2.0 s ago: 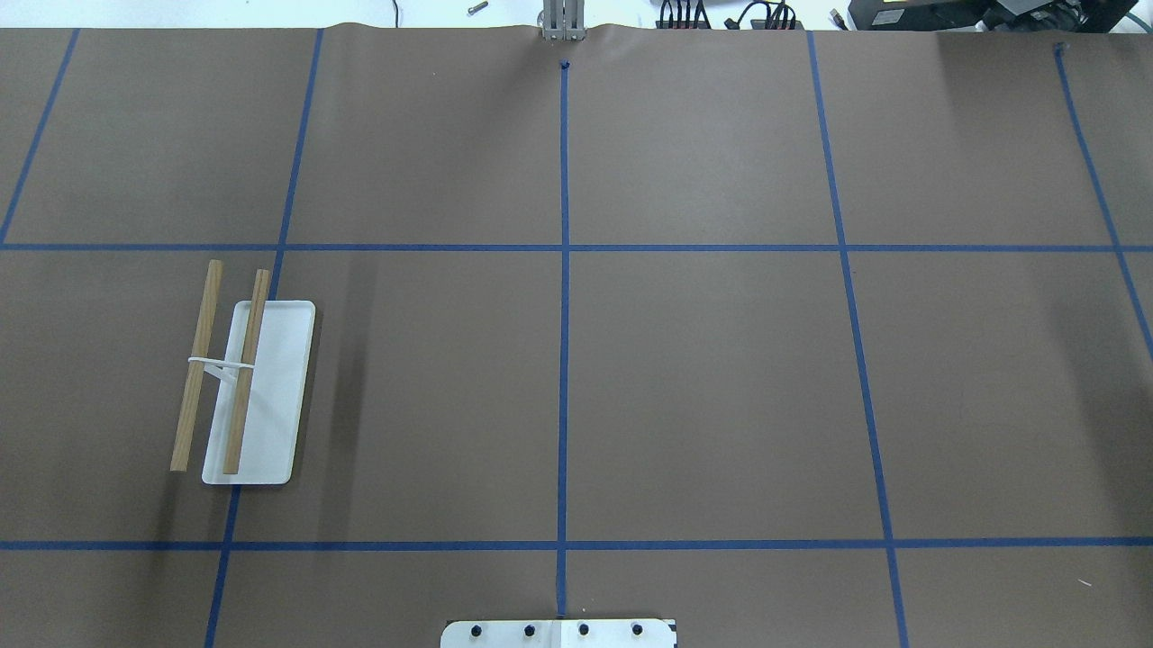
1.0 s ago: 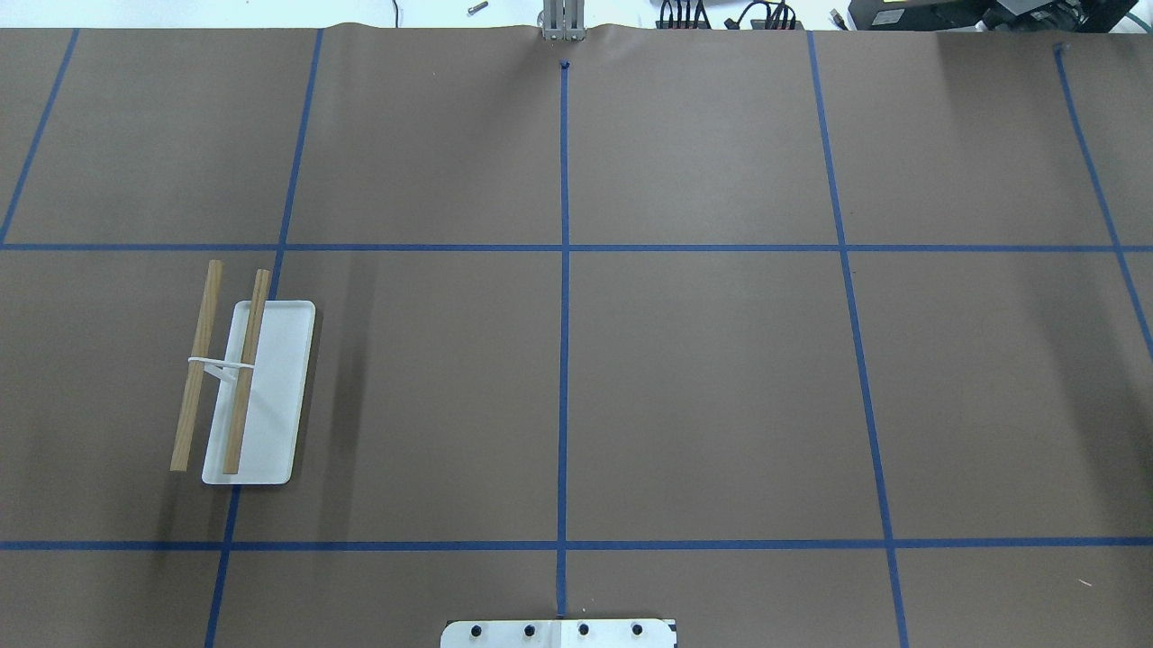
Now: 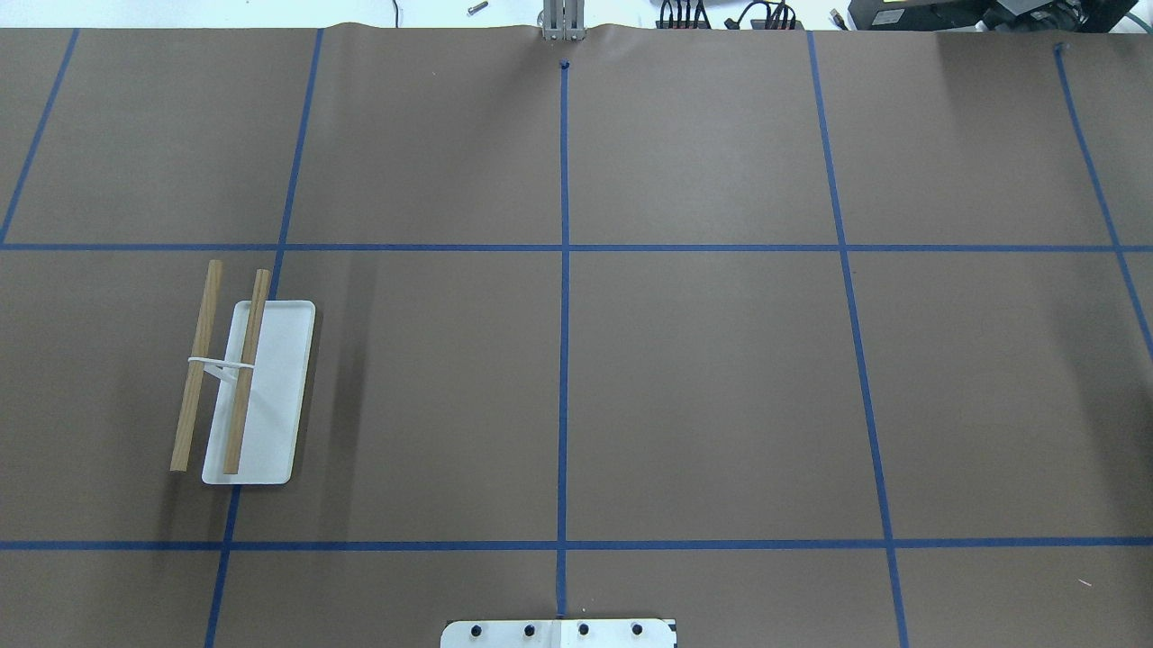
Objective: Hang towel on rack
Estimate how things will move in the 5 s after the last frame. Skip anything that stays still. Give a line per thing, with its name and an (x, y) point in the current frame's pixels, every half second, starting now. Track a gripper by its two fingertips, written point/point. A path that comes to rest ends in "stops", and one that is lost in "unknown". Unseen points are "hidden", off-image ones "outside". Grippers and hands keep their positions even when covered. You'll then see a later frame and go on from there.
blue and grey towel: hidden hidden hidden hidden hidden hidden hidden hidden (1117, 329) (988, 267) (842, 196)
robot's left gripper: outside outside outside outside outside outside outside outside outside outside (0, 104)/(56, 80)
robot's right gripper: outside (1151, 331)/outside (1147, 371)/outside outside outside outside outside outside outside (1072, 156)/(1072, 156) (885, 100)/(886, 100)

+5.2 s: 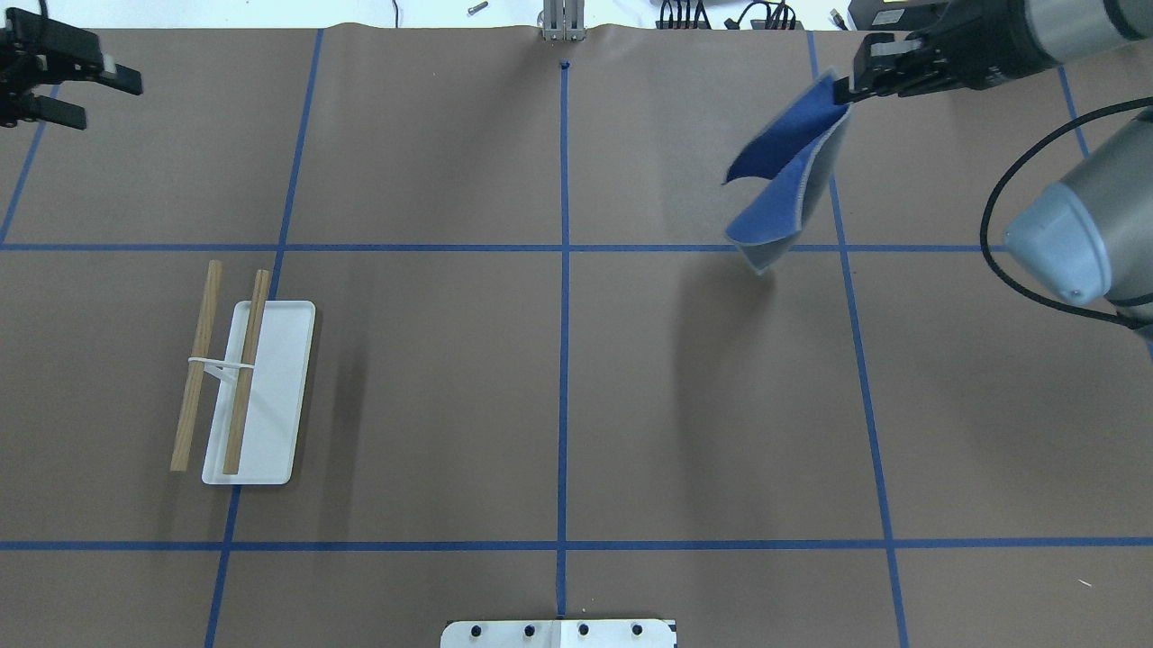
blue and grey towel: (789, 171) (692, 205) (595, 238) (539, 273) (527, 307) (523, 320) (525, 319) (526, 320) (515, 310) (491, 288) (453, 262)
robot's left gripper: (89, 118)/(143, 86) (286, 167)/(337, 114) (409, 236)/(457, 179) (469, 259)/(515, 197) (475, 260)/(521, 197) (476, 258)/(520, 199) (485, 255)/(517, 211) (502, 238)/(507, 231) (504, 235)/(504, 234) (499, 228)/(499, 227) (432, 180)/(433, 179)
robot's right gripper: (822, 102)/(823, 102) (675, 139)/(676, 139) (580, 159)/(581, 159) (533, 208)/(534, 207) (518, 244)/(519, 244) (511, 253)/(512, 253) (510, 252)/(512, 251) (510, 251)/(511, 251) (512, 249)/(516, 247) (528, 249)/(600, 240) (677, 202)/(760, 200)

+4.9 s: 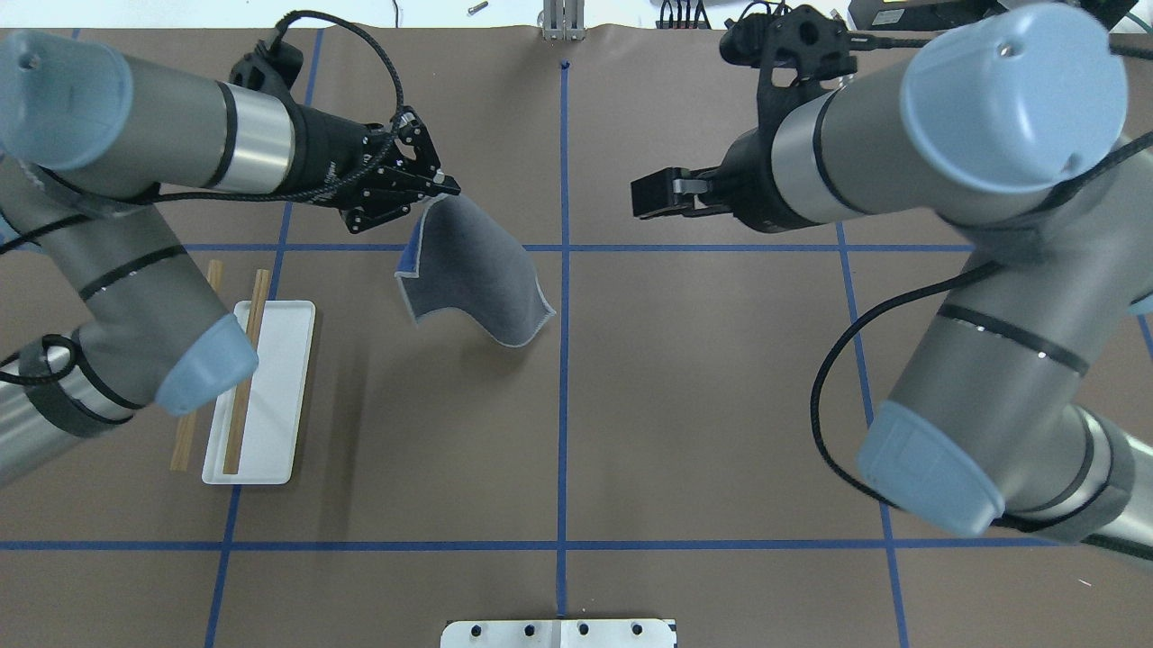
blue and grey towel: (472, 270) (374, 239) (259, 260) (285, 232) (373, 243) (331, 312) (270, 300) (244, 293) stops
robot's left gripper: (453, 191)/(454, 190) (327, 169)/(328, 168) (196, 201)/(197, 200) (242, 145)/(242, 144) (346, 171)/(347, 170) (292, 244)/(293, 244) (189, 242)/(190, 241) (102, 270)/(103, 270) (68, 291)/(78, 291) (13, 290)/(66, 294) outside
robot's right gripper: (644, 210)/(728, 208) (791, 180)/(870, 172) (960, 192)/(1034, 166) (1046, 199)/(1119, 170) (1145, 247)/outside outside stops

